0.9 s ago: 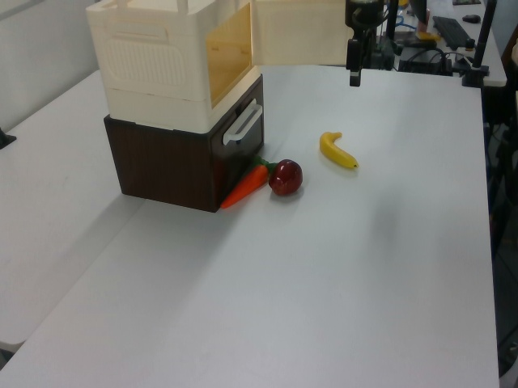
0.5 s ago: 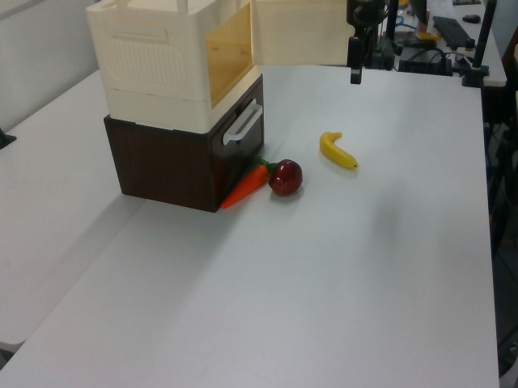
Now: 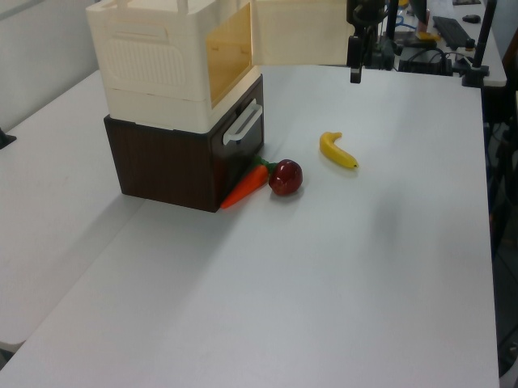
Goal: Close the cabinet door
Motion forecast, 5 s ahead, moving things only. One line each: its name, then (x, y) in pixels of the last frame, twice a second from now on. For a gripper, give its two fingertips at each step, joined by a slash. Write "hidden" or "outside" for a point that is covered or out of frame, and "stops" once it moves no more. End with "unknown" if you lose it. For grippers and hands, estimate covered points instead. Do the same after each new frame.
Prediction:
cream cabinet door with copper handle: (308, 32) (308, 32) (308, 32) (308, 32) (308, 32) (308, 32) (308, 33) (248, 51) (232, 54) stops
gripper: (367, 67)/(357, 84) (368, 55)/(357, 71) (364, 69)/(361, 72) (357, 42)/(357, 42) outside outside (327, 0)/(327, 0) (296, 27)/(296, 27) (296, 38)/(296, 38) (300, 67)/(300, 67) (319, 87)/(319, 88)

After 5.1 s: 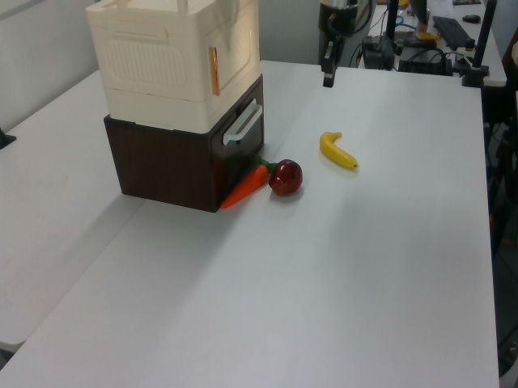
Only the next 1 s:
gripper: (329, 87)/(329, 87) (356, 76)/(356, 76) (360, 66)/(356, 78)

